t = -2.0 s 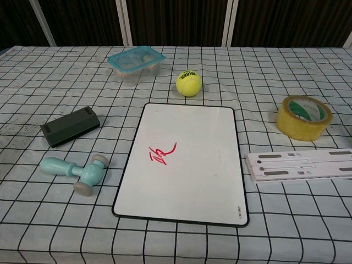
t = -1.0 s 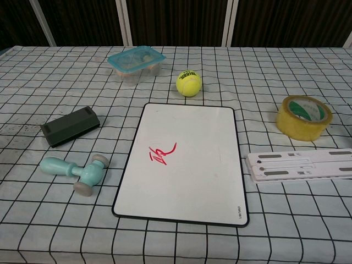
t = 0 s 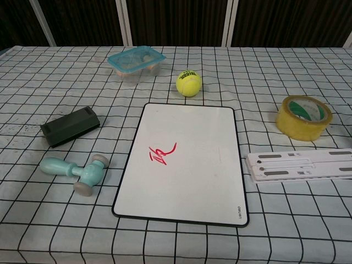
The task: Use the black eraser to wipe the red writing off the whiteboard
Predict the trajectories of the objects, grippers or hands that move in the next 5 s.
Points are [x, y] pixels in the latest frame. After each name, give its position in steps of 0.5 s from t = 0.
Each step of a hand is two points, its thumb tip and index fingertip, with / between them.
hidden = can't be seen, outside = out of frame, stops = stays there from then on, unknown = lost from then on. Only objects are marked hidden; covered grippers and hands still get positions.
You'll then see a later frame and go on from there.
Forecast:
black eraser: [70, 127] [70, 127] [70, 127] [70, 127] [70, 127] [70, 127] [71, 127] [70, 127] [72, 125] [90, 112] [123, 103]
left robot hand: outside [11, 99]/[20, 68] [33, 115]/[43, 88] [46, 128]/[52, 106] [58, 132]/[63, 112] [64, 135]/[66, 116] [66, 136]/[66, 117] [67, 136]/[65, 118] [68, 133]/[67, 116] [83, 120]/[84, 102] [114, 113]/[117, 93]

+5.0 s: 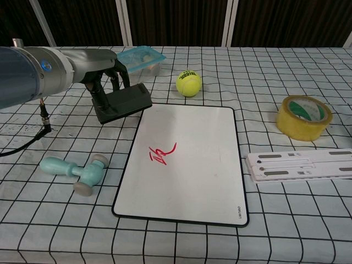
black eraser: [123, 103] [147, 119] [160, 125] [162, 130] [164, 142] [165, 156] [163, 145] [151, 118] [112, 92] [71, 92] [65, 111]
left robot hand: [114, 113]/[117, 93] [134, 129]/[143, 108] [147, 136]/[155, 115] [150, 142]/[158, 120] [152, 155]/[161, 131] [152, 171]/[163, 144] [150, 159]/[161, 134] [137, 131]/[149, 107] [95, 106]/[110, 81] [54, 104]/[70, 81] [49, 121]/[64, 101]

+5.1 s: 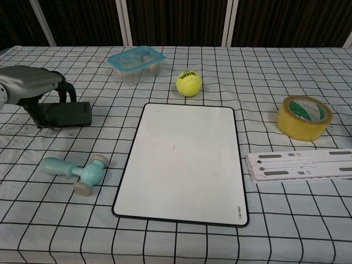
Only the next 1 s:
left robot hand: [48, 125]/[63, 105] [51, 134]/[67, 101] [13, 97]/[41, 42]

